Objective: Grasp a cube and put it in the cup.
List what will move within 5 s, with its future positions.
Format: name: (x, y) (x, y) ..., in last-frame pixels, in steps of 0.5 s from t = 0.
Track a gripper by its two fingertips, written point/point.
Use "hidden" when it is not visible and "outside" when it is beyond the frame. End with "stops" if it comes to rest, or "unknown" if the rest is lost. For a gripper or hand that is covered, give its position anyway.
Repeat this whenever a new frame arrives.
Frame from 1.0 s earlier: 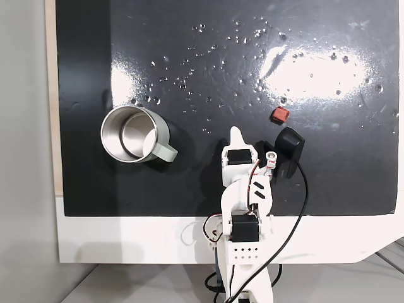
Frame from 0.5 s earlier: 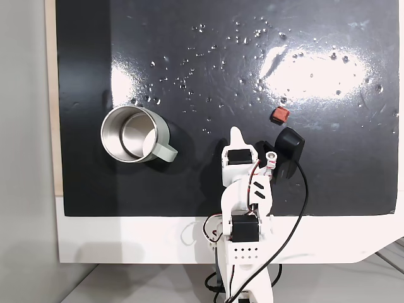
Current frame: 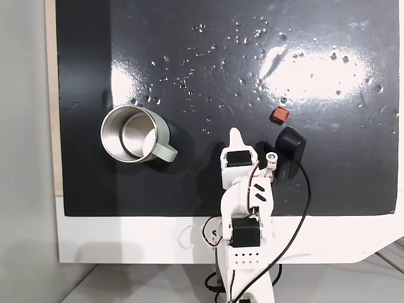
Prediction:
white robot gripper: (234, 129)/(235, 133) (263, 126)/(262, 130) (291, 123)/(290, 128) (300, 105)/(292, 124) (301, 99)/(291, 122) (297, 101)/(288, 124) (293, 102)/(284, 125) (287, 103)/(280, 123) (283, 108)/(278, 121) (283, 107)/(280, 119) (273, 101)/(271, 113)

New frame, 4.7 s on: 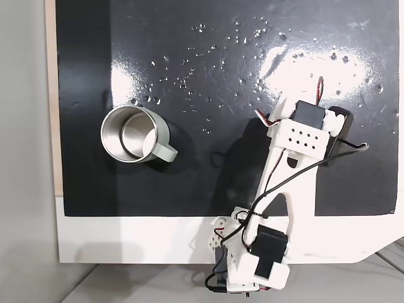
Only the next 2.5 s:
white robot gripper: (284, 106)/(280, 118) (266, 98)/(264, 110) (238, 95)/(238, 107) (167, 113)/(173, 123) (133, 125)/(142, 134) (127, 130)/(136, 138)

